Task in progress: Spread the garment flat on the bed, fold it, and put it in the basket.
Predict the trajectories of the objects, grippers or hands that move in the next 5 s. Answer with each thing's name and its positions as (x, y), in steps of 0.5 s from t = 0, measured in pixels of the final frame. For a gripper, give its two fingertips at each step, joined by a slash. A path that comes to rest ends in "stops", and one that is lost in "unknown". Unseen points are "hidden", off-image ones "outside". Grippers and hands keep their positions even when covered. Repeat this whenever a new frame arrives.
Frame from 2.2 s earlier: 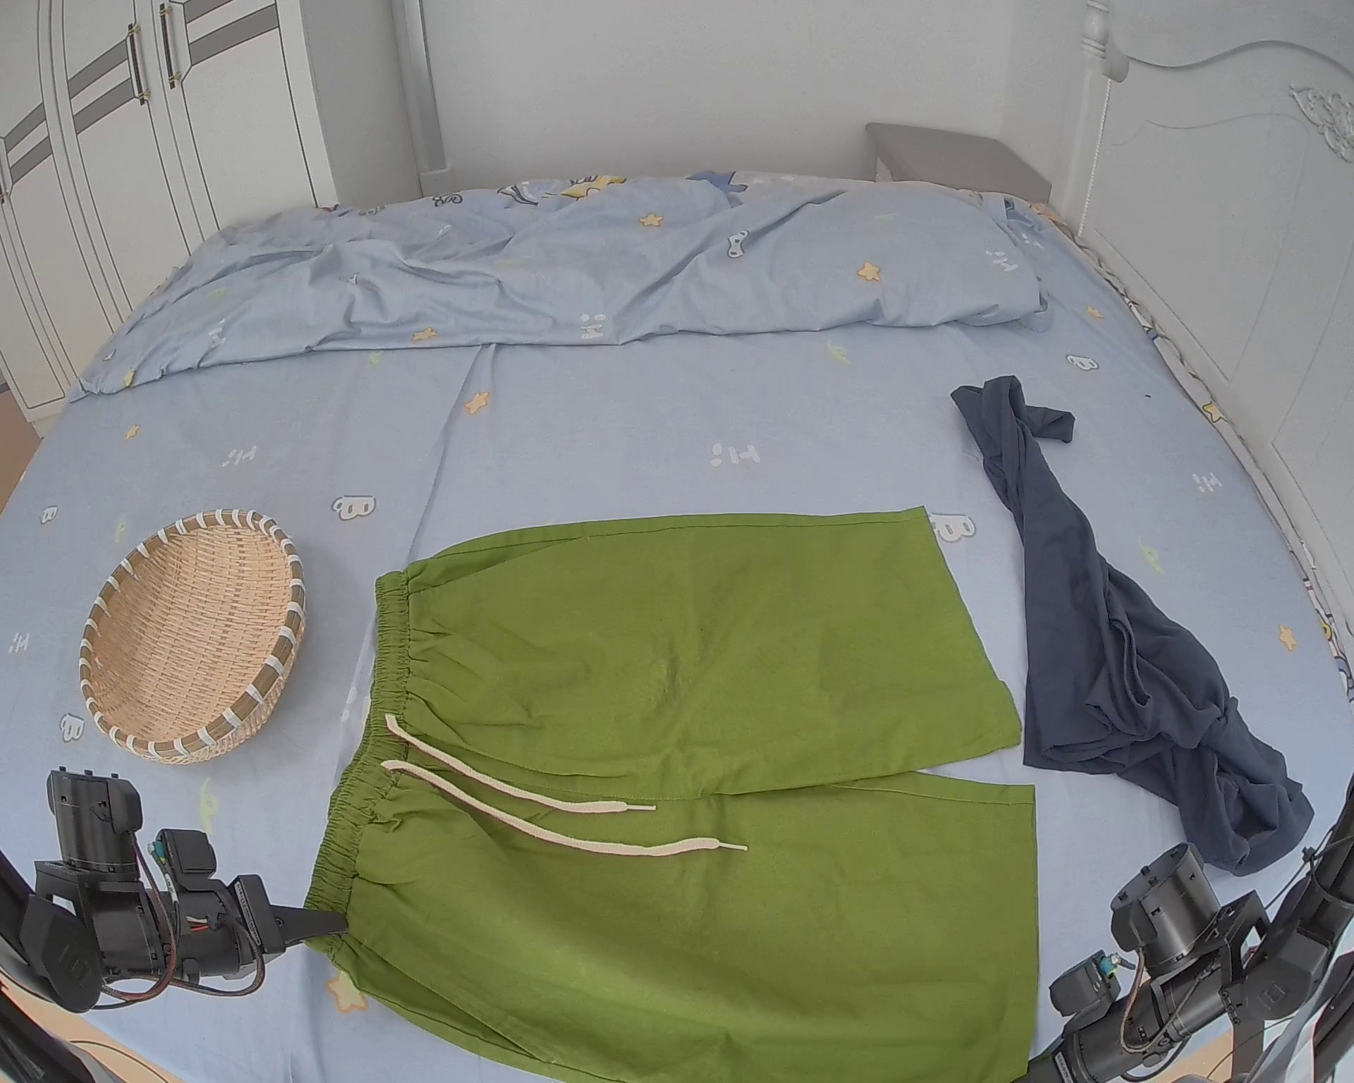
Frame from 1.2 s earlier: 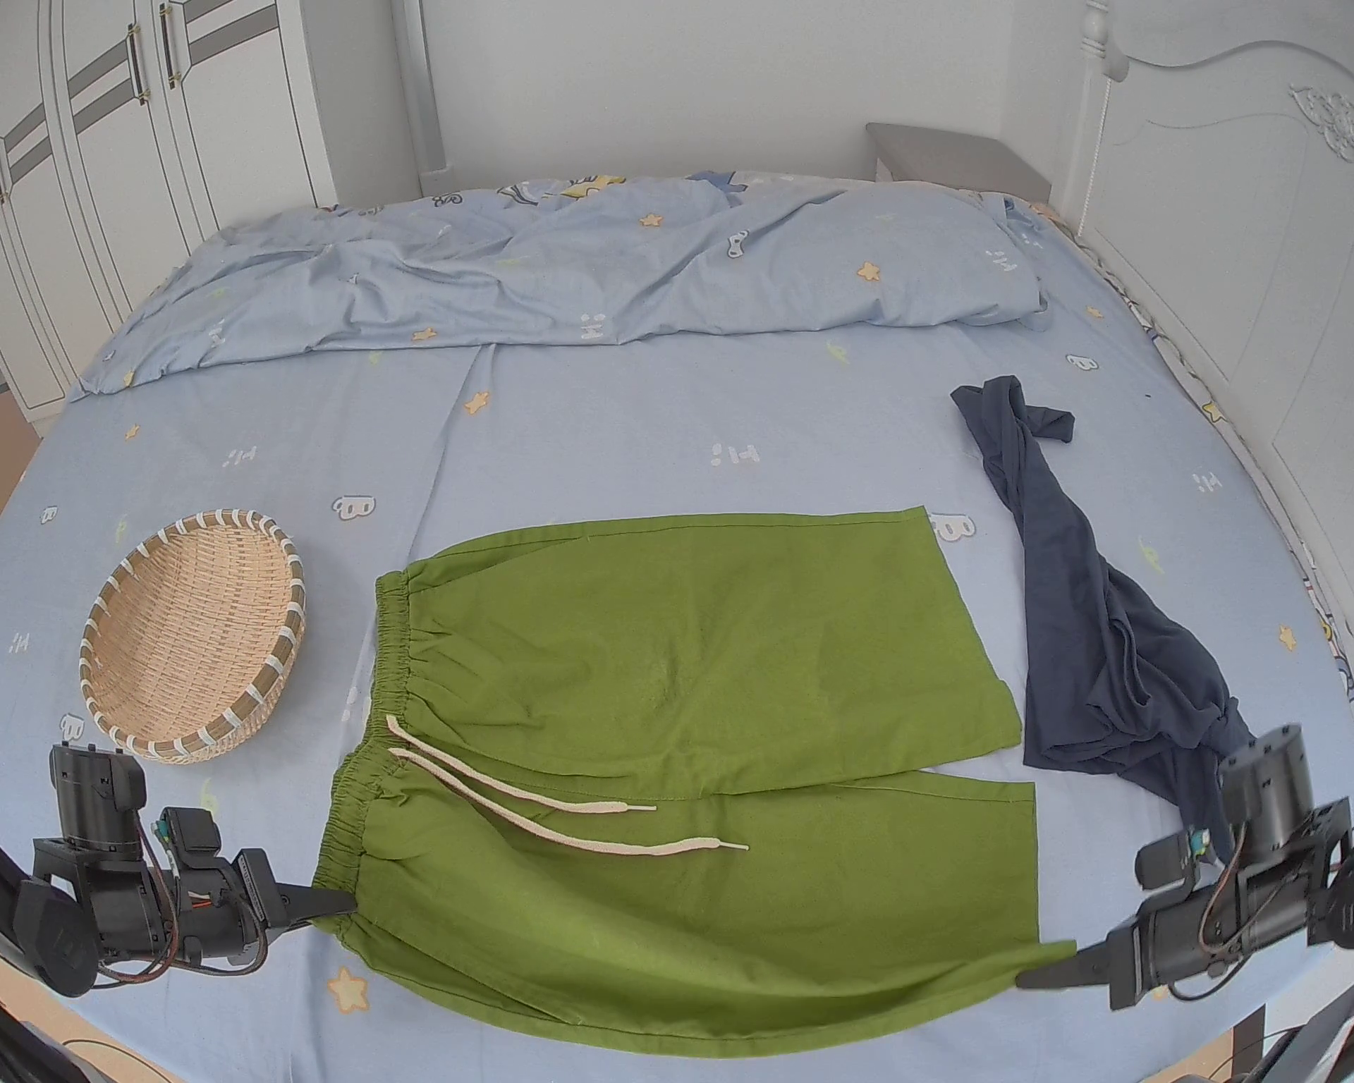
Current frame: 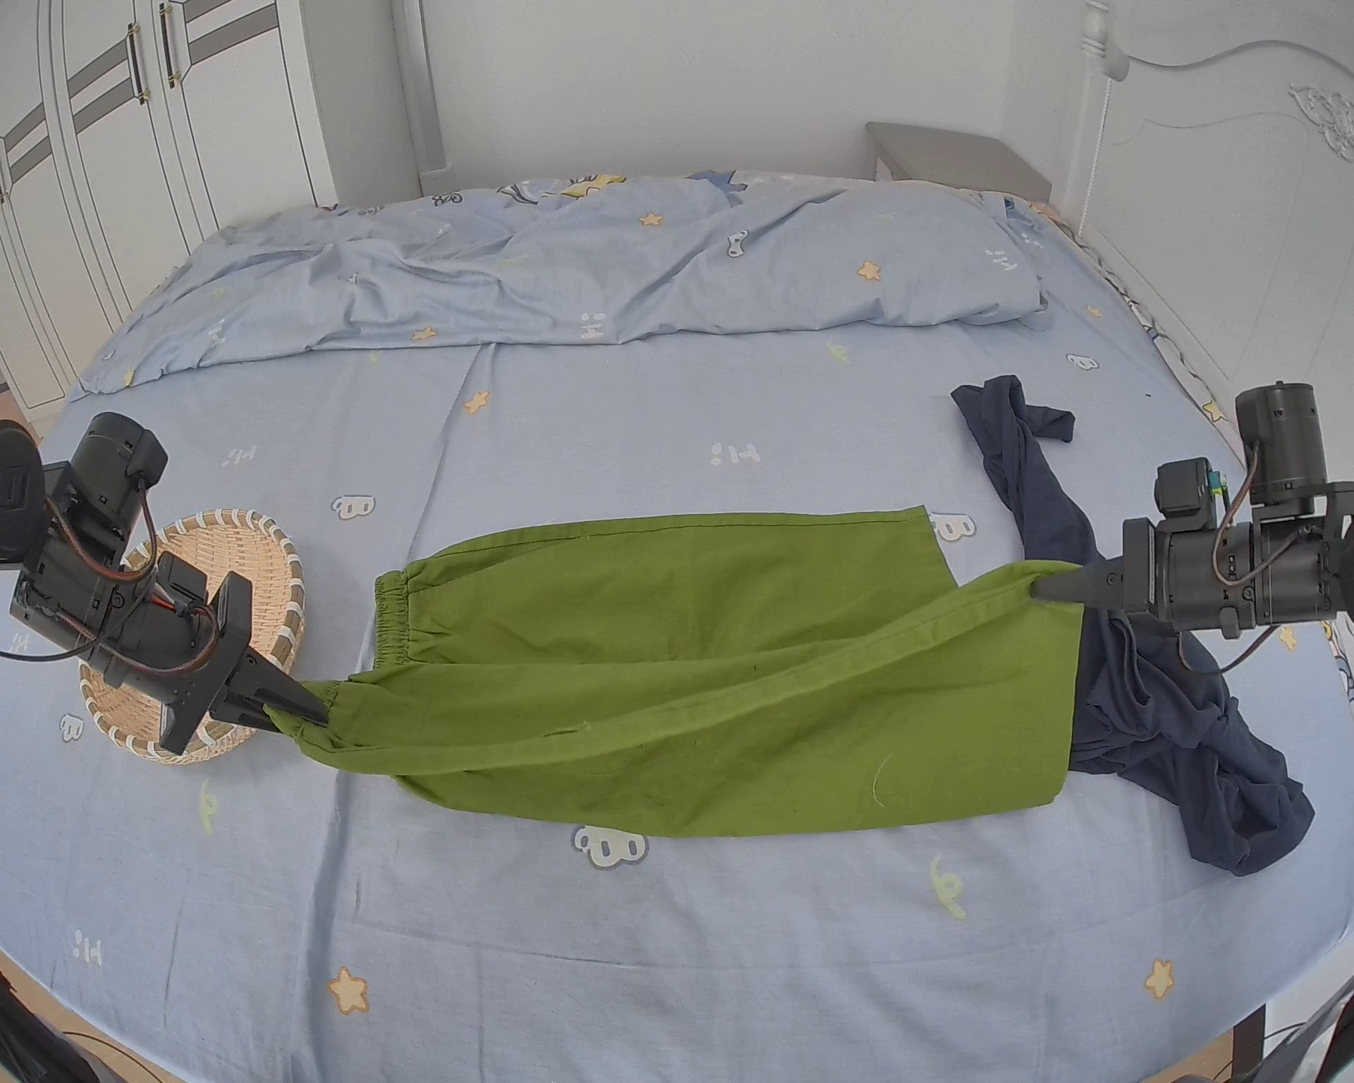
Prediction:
green shorts: (696, 677) (698, 656) (708, 636) (712, 630) (711, 631) (702, 634) (690, 639) (680, 640) (678, 632) stops
robot's left gripper: (310, 716)/(318, 706) (328, 647)/(336, 637) (346, 593)/(353, 584) (352, 570)/(359, 560) (369, 591)/(376, 582) (360, 606)/(367, 597) (357, 618)/(375, 595) (362, 650)/(424, 565) (388, 607)/(444, 514) (414, 555)/(457, 466) (388, 496)/(431, 401)
robot's right gripper: (1029, 593)/(1034, 594) (1001, 526)/(1006, 529) (980, 465)/(986, 468) (975, 462)/(981, 465) (968, 470)/(973, 473) (950, 482)/(955, 484) (935, 496)/(951, 503) (907, 535)/(969, 557) (934, 570)/(992, 592) stops

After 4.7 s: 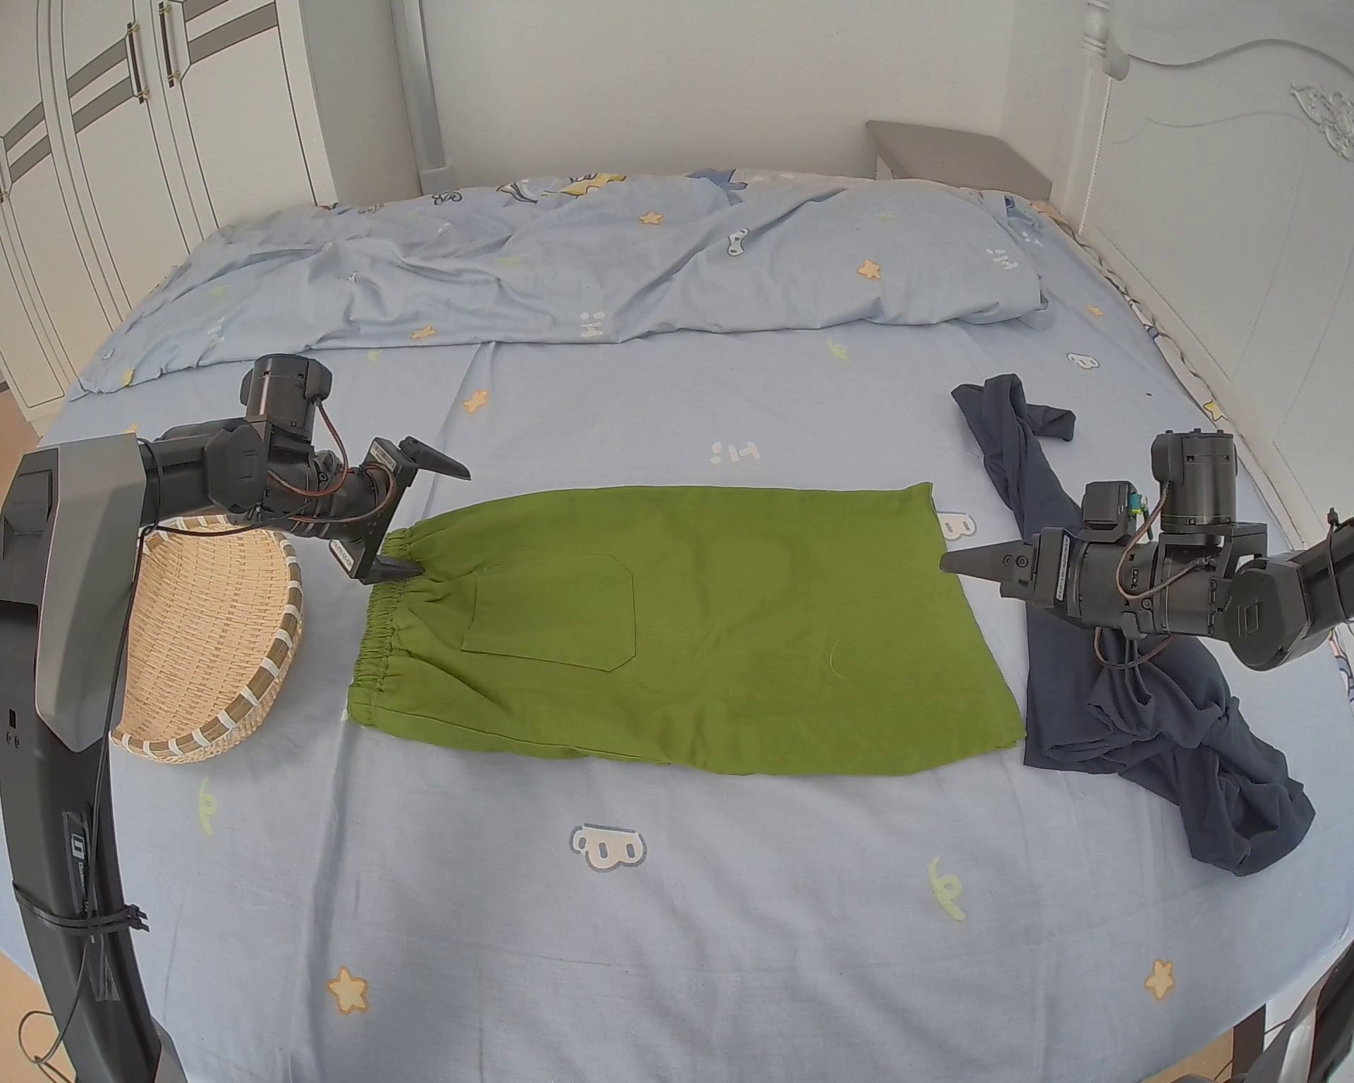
robot's left gripper: (413, 561)/(456, 473) (366, 476)/(409, 377) (360, 607)/(408, 538) (363, 653)/(413, 596) (363, 663)/(414, 612) (384, 666)/(436, 616) (416, 624)/(422, 614) (387, 617)/(393, 606) stops
robot's right gripper: (938, 566)/(995, 589) (937, 567)/(995, 589) (940, 550)/(997, 573) (941, 546)/(998, 568) (939, 549)/(996, 571) (937, 555)/(995, 575) (937, 554)/(995, 575) (935, 566)/(993, 589) (912, 632)/(971, 651) (893, 660)/(946, 682) (886, 659)/(928, 694)

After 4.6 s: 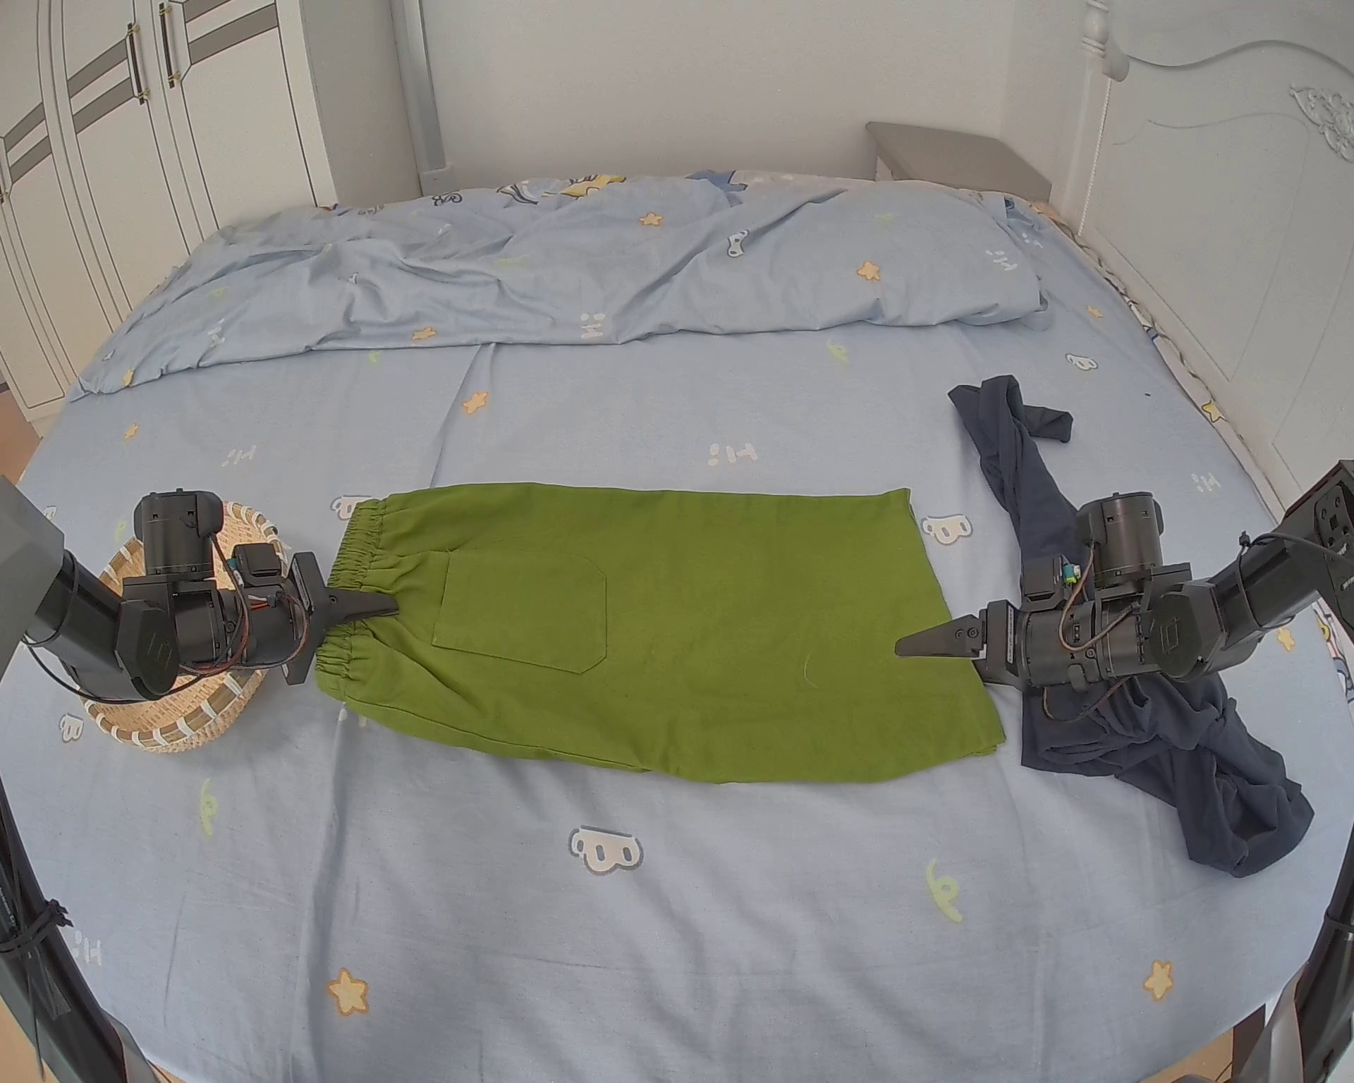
green shorts: (654, 628) (654, 630) (654, 632) (662, 674) (668, 770) (658, 863) (638, 877) (603, 870) (563, 857) (580, 851) (652, 861)
robot's left gripper: (381, 610)/(386, 599) (380, 610)/(386, 599) (379, 611)/(384, 601) (364, 658)/(371, 648) (349, 763)/(356, 755) (319, 846)/(326, 840) (314, 853)/(321, 847) (271, 841)/(281, 836) (212, 778)/(225, 776) (294, 729)/(312, 730) (543, 755)/(570, 761)
robot's right gripper: (889, 664)/(940, 688) (889, 656)/(929, 693) (918, 669)/(921, 672) (947, 661)/(951, 666) (969, 820)/(973, 823) (962, 927)/(966, 927) (940, 924)/(984, 931) (990, 779)/(1050, 785) (1013, 691)/(1075, 699) (1041, 661)/(1101, 674) (1053, 652)/(1112, 665)

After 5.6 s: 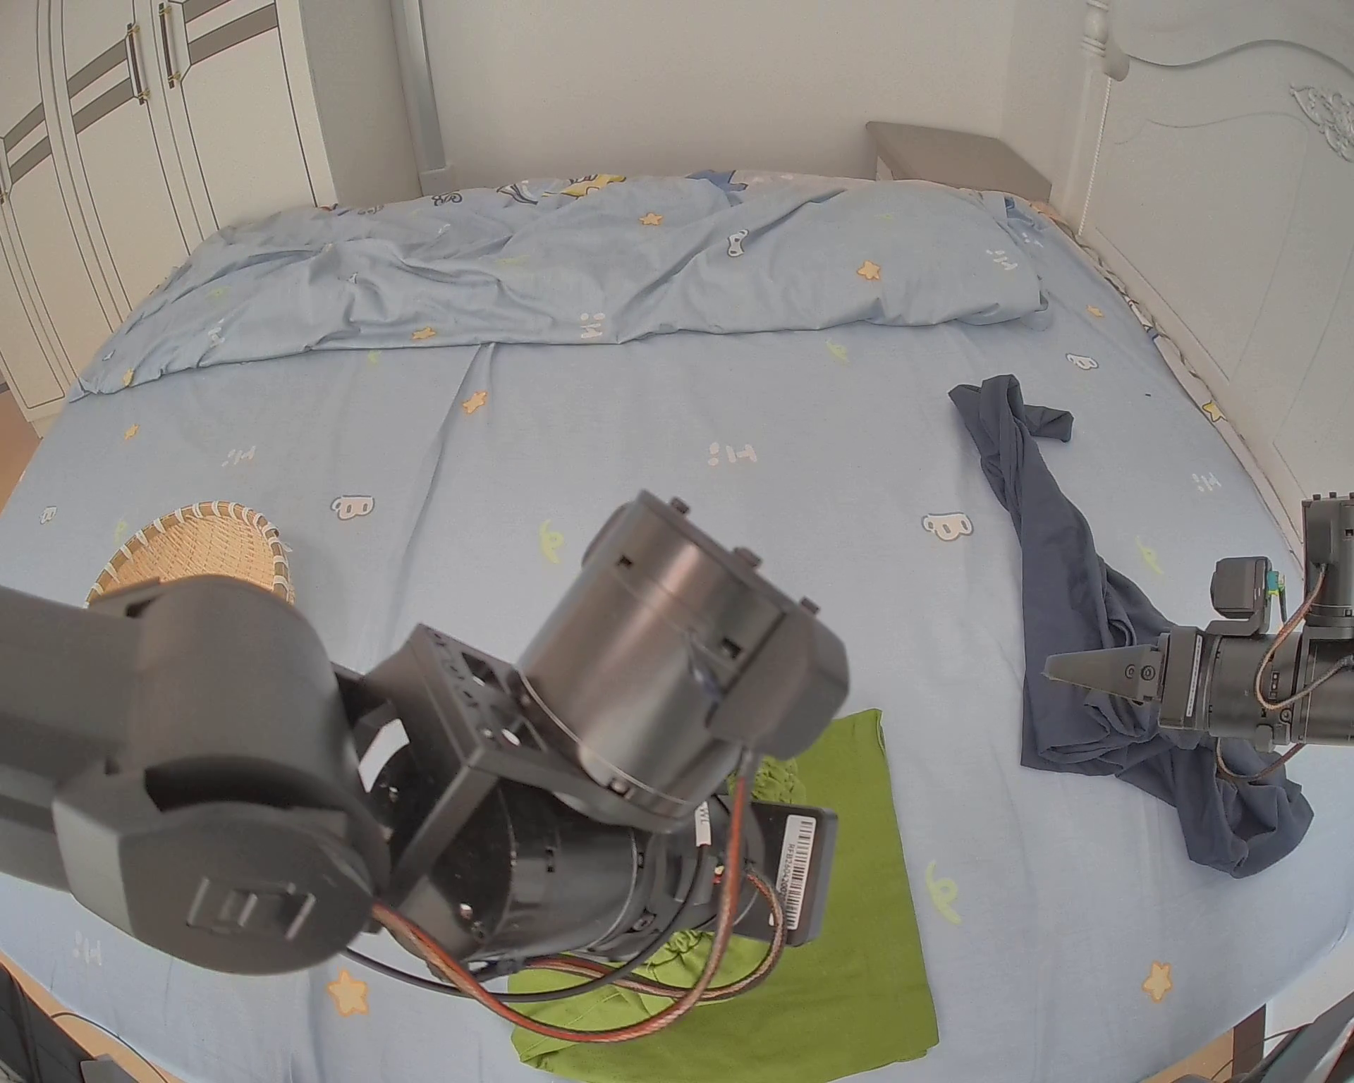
green shorts: (715, 888) (719, 891) (719, 891) (719, 891) (719, 891) (719, 891) (709, 885) (645, 864) (555, 813) (514, 779) (510, 777)
robot's left gripper: (758, 837)/(788, 841) (780, 852)/(949, 868) (790, 778)/(938, 739) (507, 775)/(566, 732) (523, 859)/(586, 834) (591, 910)/(662, 903) (629, 908)/(640, 905) (556, 866)/(562, 861) (465, 760)/(470, 756) (444, 733)/(450, 728) (446, 739)/(452, 734)
robot's right gripper: (1043, 671)/(1104, 680) (1041, 674)/(1102, 683) (1039, 677)/(1101, 684) (1035, 682)/(1097, 687) (1035, 686)/(1097, 690) (1033, 691)/(1094, 694) (1032, 694)/(1093, 697) stops

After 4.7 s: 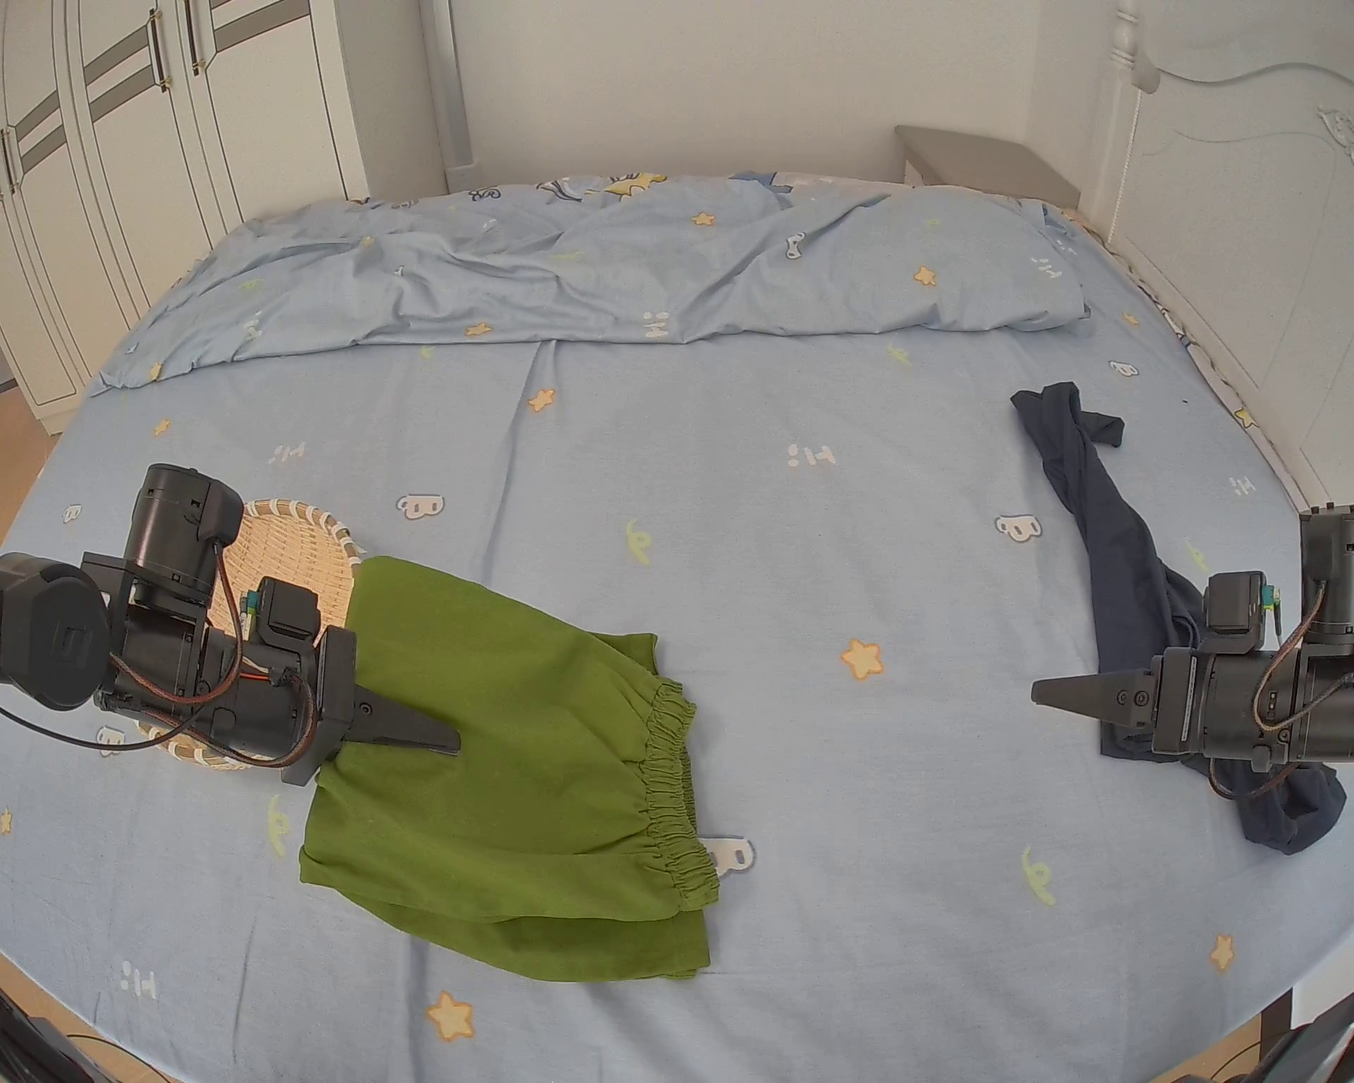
green shorts: (510, 774) (510, 778) (552, 778) (483, 623) (420, 507) (383, 548) (366, 592) (365, 614) (367, 607) (368, 611) (358, 613)
robot's left gripper: (444, 733)/(450, 728) (449, 748)/(455, 744) (525, 735)/(532, 738) (482, 561)/(489, 564) (333, 330)/(339, 329) (293, 432)/(298, 431) (284, 569)/(289, 567) (293, 642)/(300, 639) (310, 664)/(316, 662) (278, 690)/(332, 671) (171, 673)/(253, 651)
robot's right gripper: (1029, 696)/(1090, 698) (1024, 705)/(1086, 704) (1024, 709)/(1086, 705) (1023, 712)/(1084, 707) (1022, 717)/(1083, 710) (1028, 712)/(1087, 705) (1029, 714)/(1087, 703) (1023, 724)/(1081, 711) (1021, 727)/(1079, 713) (1020, 729)/(1078, 715) (1030, 720)/(1089, 704)

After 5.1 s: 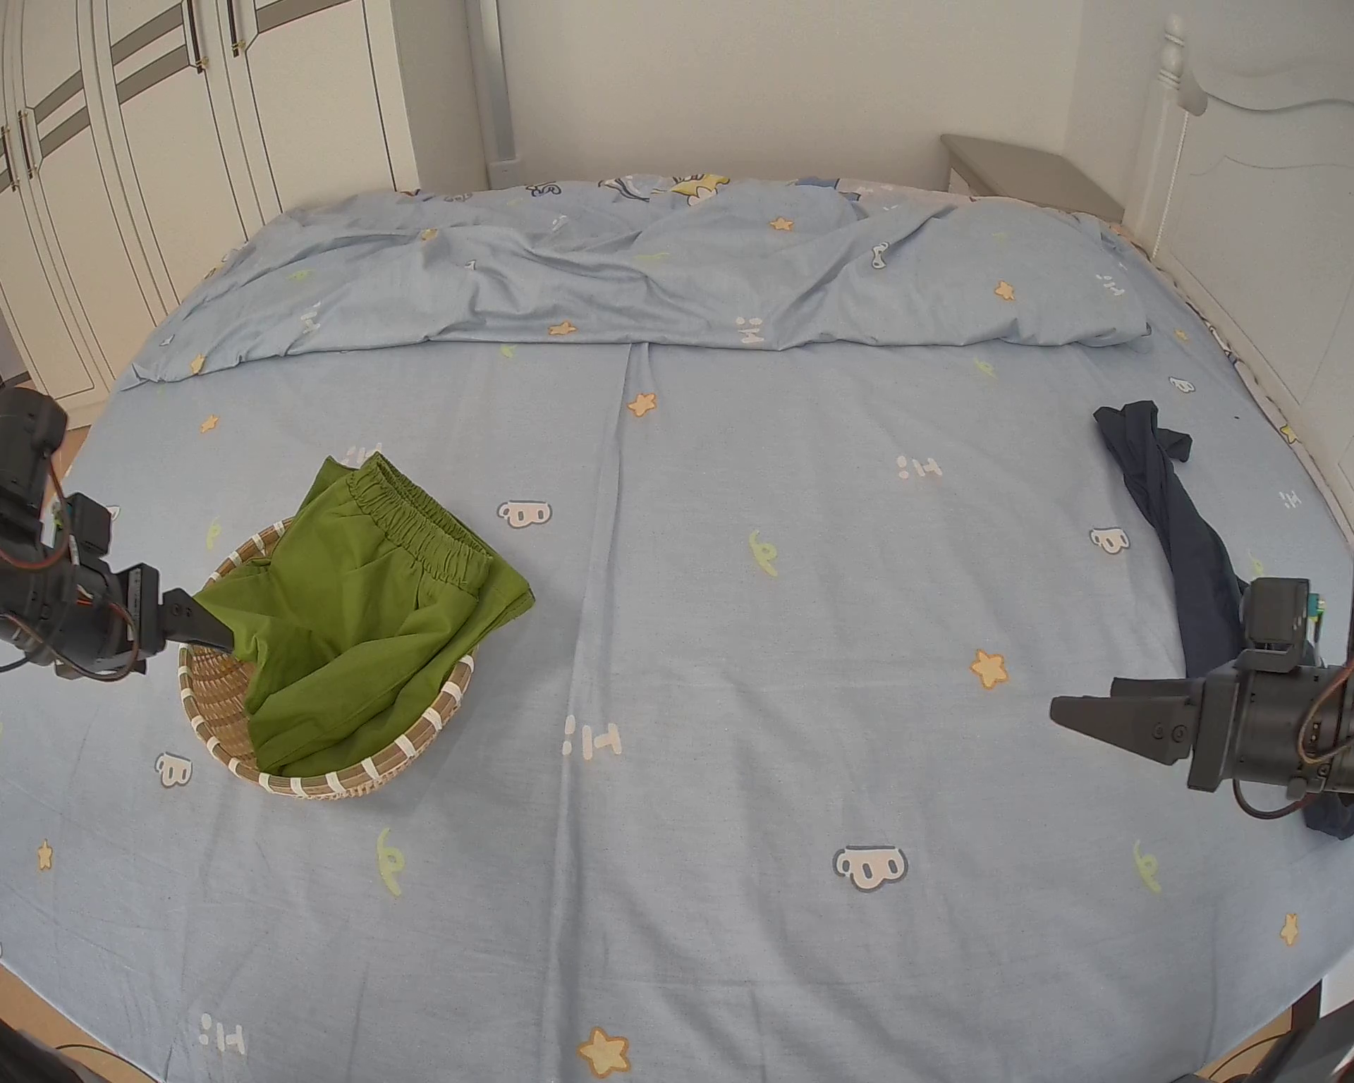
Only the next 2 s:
robot's left gripper: (143, 654)/(226, 632) (27, 706)/(102, 702) (75, 908)/(160, 970) (48, 884)/(141, 947) (67, 906)/(164, 968)
robot's right gripper: (1048, 714)/(1106, 691) (1181, 843)/(1223, 765) (1225, 1005)/(1272, 907) (1249, 949)/(1309, 887) (1306, 876)/outside

